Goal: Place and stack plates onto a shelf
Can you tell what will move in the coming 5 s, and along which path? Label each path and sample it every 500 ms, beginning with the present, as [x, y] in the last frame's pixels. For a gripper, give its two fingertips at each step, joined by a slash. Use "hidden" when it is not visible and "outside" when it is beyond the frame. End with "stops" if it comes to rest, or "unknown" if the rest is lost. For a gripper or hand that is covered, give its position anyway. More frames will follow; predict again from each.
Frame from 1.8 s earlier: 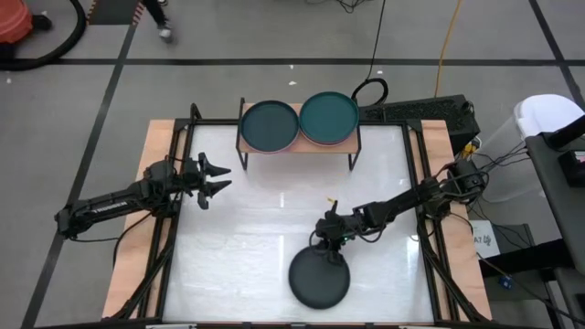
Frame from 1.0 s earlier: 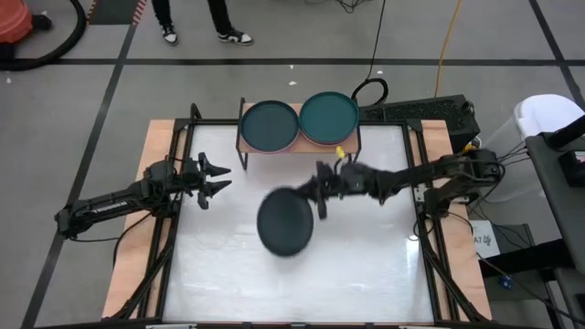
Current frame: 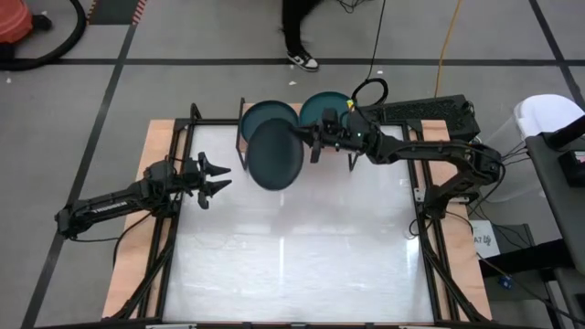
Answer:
dark gray plate: [275, 154] [278, 137] [271, 125] [267, 121] [267, 125] stops
robot's right gripper: [290, 128]/[290, 128] [296, 114]/[296, 114] [293, 97]/[293, 97] [288, 104]/[288, 104] [286, 106]/[290, 102] [294, 111]/[297, 104] [341, 132]/[341, 131] [357, 161]/[357, 161] [355, 172]/[355, 172] [357, 175]/[357, 175] [365, 178]/[365, 178]

